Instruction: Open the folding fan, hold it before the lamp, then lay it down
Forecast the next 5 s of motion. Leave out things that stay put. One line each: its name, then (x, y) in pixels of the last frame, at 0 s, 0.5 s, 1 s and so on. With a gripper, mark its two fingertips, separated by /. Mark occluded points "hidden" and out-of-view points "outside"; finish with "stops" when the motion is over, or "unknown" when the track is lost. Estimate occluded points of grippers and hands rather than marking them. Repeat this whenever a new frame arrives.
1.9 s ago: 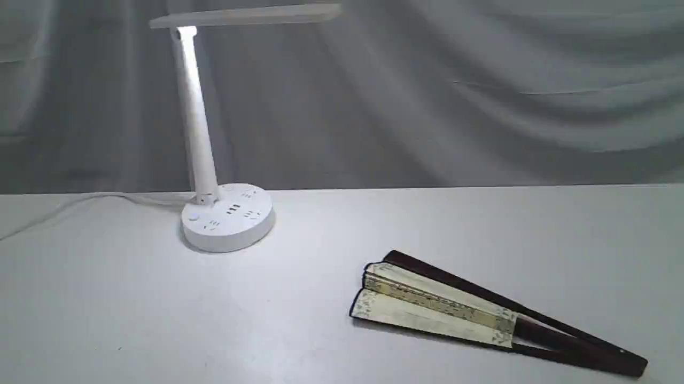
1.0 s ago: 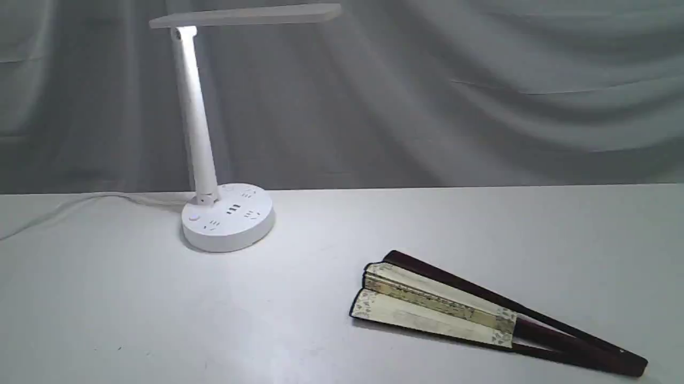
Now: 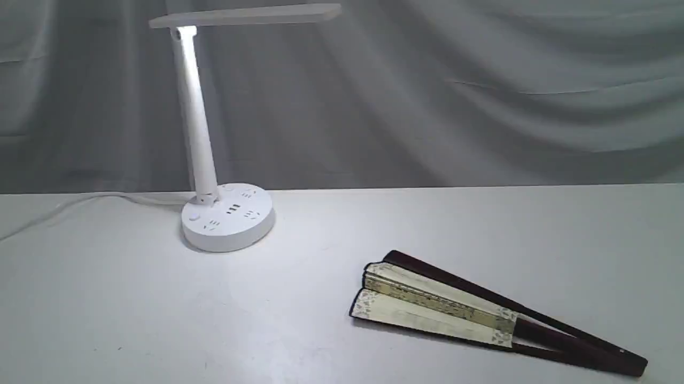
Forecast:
folding paper fan: (479, 314) (479, 314) (479, 314) (479, 314) (479, 314) (479, 314) (479, 314) (477, 314) (461, 317) (446, 320) (433, 321)
robot's left gripper: outside outside outside outside outside outside/(6, 321) (33, 338)/(44, 337) (115, 351)/(125, 352) (137, 341)/(147, 343) (141, 334)/(151, 335) (141, 334)/(151, 335)
robot's right gripper: outside outside outside (645, 268)/outside (592, 247)/(625, 254) (553, 271)/(582, 278) (519, 281)/(544, 288) (504, 304)/(526, 310) (475, 305)/(494, 313) (464, 316)/(481, 325) (469, 334)/(474, 337)

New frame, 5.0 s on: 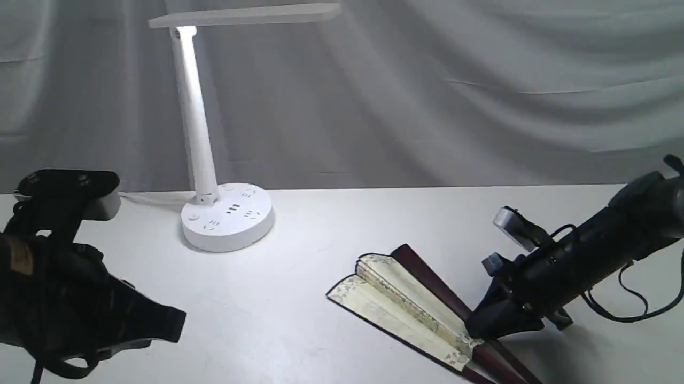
folding paper fan: (433, 321) (423, 299) (421, 279) (419, 254) (418, 242) (417, 260) (417, 274) (417, 273) stops
robot's left gripper: (141, 334)/(151, 335) (141, 333)/(151, 335) (141, 333)/(151, 335) (137, 323)/(147, 325) (162, 315)/(171, 317) (186, 261)/(195, 263) (194, 225)/(203, 226) (217, 285)/(252, 273) (288, 307)/(307, 278) (338, 310)/(338, 271) (362, 273)/(360, 236)
robot's right gripper: (469, 334)/(474, 337) (451, 306)/(454, 310) (440, 283)/(442, 287) (434, 241)/(437, 245) (436, 238)/(438, 243) (438, 247)/(440, 252) (439, 267)/(440, 272) stops

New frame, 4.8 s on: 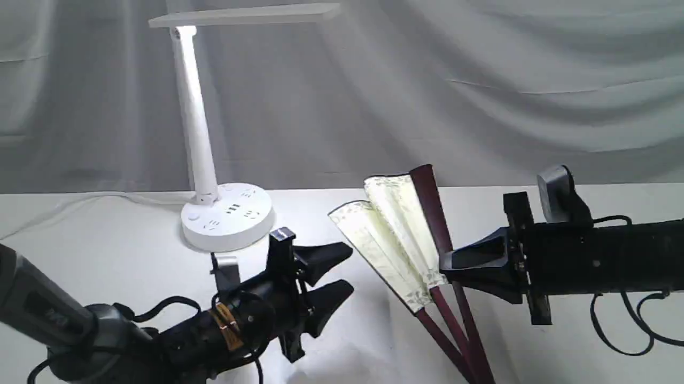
folding paper fan: (416, 269) (416, 267) (416, 266) (407, 269) (404, 269) (411, 278) (416, 286) (419, 290) (420, 291) (419, 290) (418, 286)
robot's left gripper: (350, 286)/(349, 249) (384, 270)/(384, 233) (382, 263)/(379, 226) (383, 259)/(380, 229) (382, 248)/(382, 242) (387, 250)/(387, 249) (394, 258)/(394, 256) (400, 265)/(399, 263) (400, 265)/(399, 263) (399, 266)/(399, 265) (394, 260)/(394, 259)
robot's right gripper: (439, 267)/(440, 271) (438, 263)/(440, 268) (438, 263)/(440, 268) (429, 271)/(430, 276) (428, 271)/(430, 275) (423, 255)/(434, 284) (421, 256)/(430, 290) (424, 248)/(429, 276) (425, 258)/(428, 273) (426, 260)/(427, 264) (427, 253)/(427, 257)

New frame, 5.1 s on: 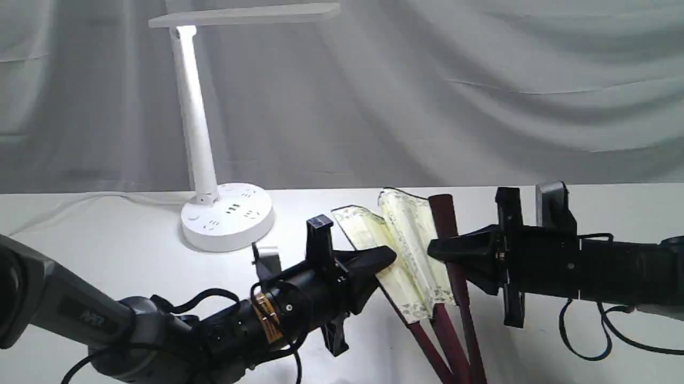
folding paper fan: (418, 284) (423, 269) (428, 248) (434, 226) (432, 217) (419, 212) (413, 208) (416, 204) (418, 195) (390, 154) (353, 140)
robot's left gripper: (392, 257)/(392, 256) (379, 251)/(379, 249) (352, 218)/(352, 217) (336, 195)/(336, 193) (311, 210)/(311, 209) (282, 218)/(282, 216) (267, 224)/(267, 222) (266, 225)/(266, 224) (268, 213)/(268, 212) (238, 168)/(237, 166) (187, 175)/(186, 173)
robot's right gripper: (427, 251)/(428, 255) (438, 253)/(438, 256) (490, 236)/(491, 240) (529, 223)/(529, 228) (566, 218)/(566, 224) (571, 217)/(571, 222) (571, 218)/(570, 222) (587, 210)/(586, 215) (594, 203)/(593, 208) (575, 156)/(574, 161) (539, 161)/(539, 166)

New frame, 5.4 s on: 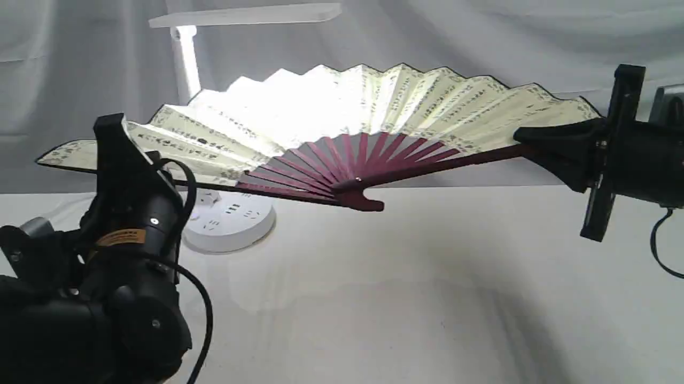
folding paper fan: (321, 134) (289, 102) (278, 99) (277, 100) (277, 99) (277, 99) (277, 99) (293, 127) (357, 187) (420, 251) (453, 276)
robot's left gripper: (149, 160)/(148, 158) (107, 139)/(106, 137) (96, 137)/(95, 135) (98, 137)/(97, 135) (98, 136)/(97, 134) (98, 136)/(97, 134) (98, 135)/(97, 134) (113, 151)/(112, 149) (177, 206)/(176, 205) (246, 278)/(246, 277) (304, 279)/(302, 262)
robot's right gripper: (513, 140)/(513, 145) (481, 96)/(481, 101) (470, 86)/(470, 92) (469, 88)/(469, 93) (469, 88)/(469, 93) (469, 88)/(469, 93) (469, 88)/(469, 93) (480, 108)/(480, 114) (532, 172)/(532, 177) (581, 243)/(581, 248) (610, 290)/(610, 294)

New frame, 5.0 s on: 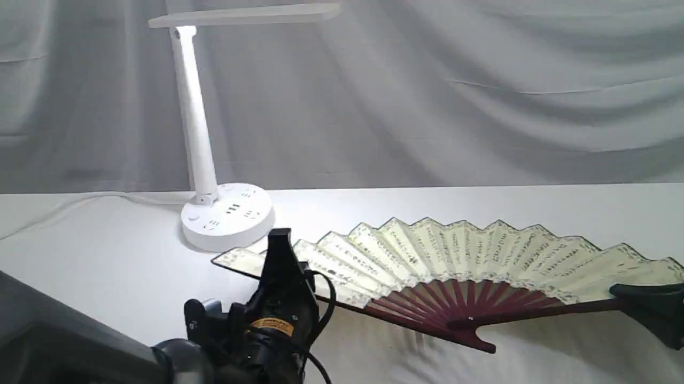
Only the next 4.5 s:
folding paper fan: (453, 276) (460, 295) (478, 292) stops
robot's left gripper: (304, 279)/(302, 262) (315, 316)/(319, 265) (275, 327)/(302, 279) (238, 311)/(282, 276) (200, 339)/(221, 337) (183, 378)/(183, 378) (138, 329)/(138, 329) (37, 319)/(37, 319) (36, 320)/(36, 320) outside
robot's right gripper: (610, 290)/(610, 294) (617, 289)/(623, 332) (638, 286)/(661, 334) outside (626, 269)/(677, 286) outside outside (683, 295)/outside outside outside

